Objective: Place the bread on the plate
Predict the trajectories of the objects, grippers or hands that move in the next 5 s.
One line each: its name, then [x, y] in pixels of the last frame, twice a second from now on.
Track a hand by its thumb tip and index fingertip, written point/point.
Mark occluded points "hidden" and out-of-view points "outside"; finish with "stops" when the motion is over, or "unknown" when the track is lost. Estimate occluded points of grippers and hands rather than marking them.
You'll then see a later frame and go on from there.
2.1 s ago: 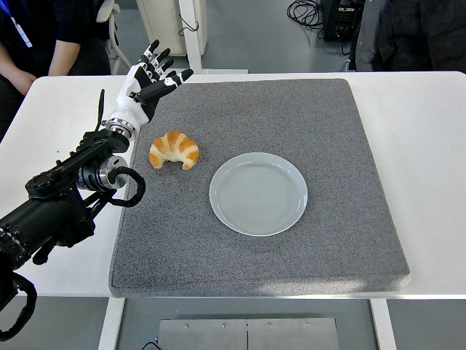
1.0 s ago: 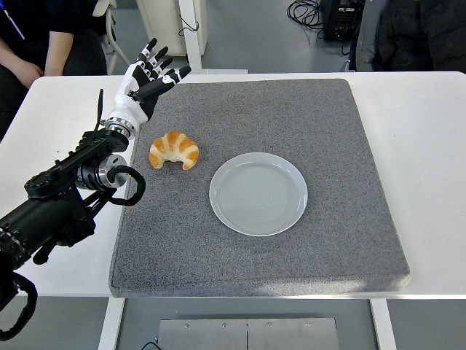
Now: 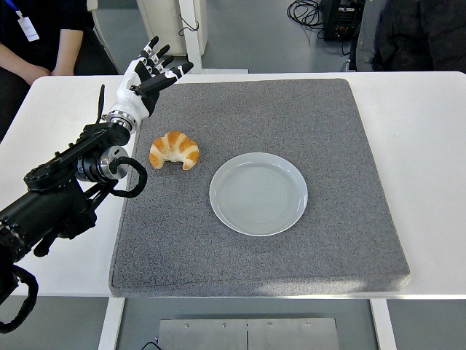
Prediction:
black and white robot hand: [192, 65]/[157, 37] [199, 50]/[169, 9] [186, 100]/[178, 43] [165, 146]/[175, 86] [165, 162]/[179, 103] [175, 165]/[187, 106] [178, 167]/[189, 109] [182, 166]/[191, 109] [183, 166]/[190, 109] [185, 164]/[195, 121] [186, 152]/[197, 130]

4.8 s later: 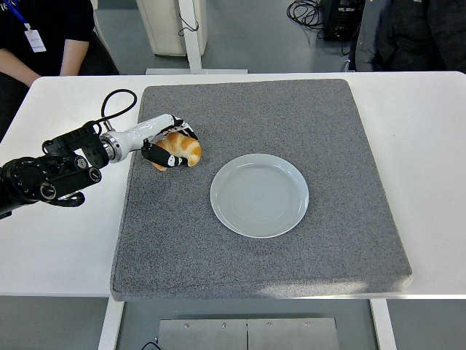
croissant: [177, 149] [175, 127] [162, 89] [169, 19] [248, 41] [299, 89] [290, 148] [266, 178] [263, 189] [261, 190] [258, 189]
black and white robot hand: [187, 161]/[197, 139] [185, 138]/[196, 116] [173, 101]/[184, 78] [181, 33]/[195, 5] [258, 57]/[276, 29] [306, 105]/[330, 82] [294, 162]/[319, 143] [268, 190]/[293, 173] [265, 202]/[289, 184] [264, 202]/[288, 184] [261, 202]/[284, 184]

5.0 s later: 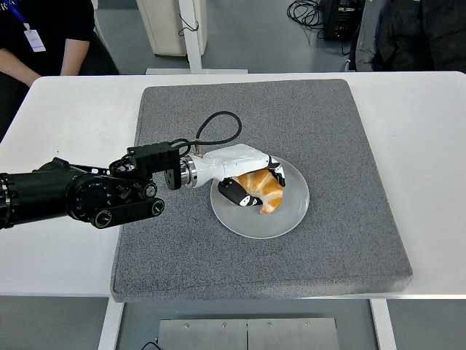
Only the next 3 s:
black and white robot hand: [261, 202]/[284, 184] [260, 203]/[292, 174] [261, 199]/[298, 149] [266, 147]/[288, 80] [243, 71]/[234, 21] [199, 22]/[164, 0] [186, 27]/[146, 0]

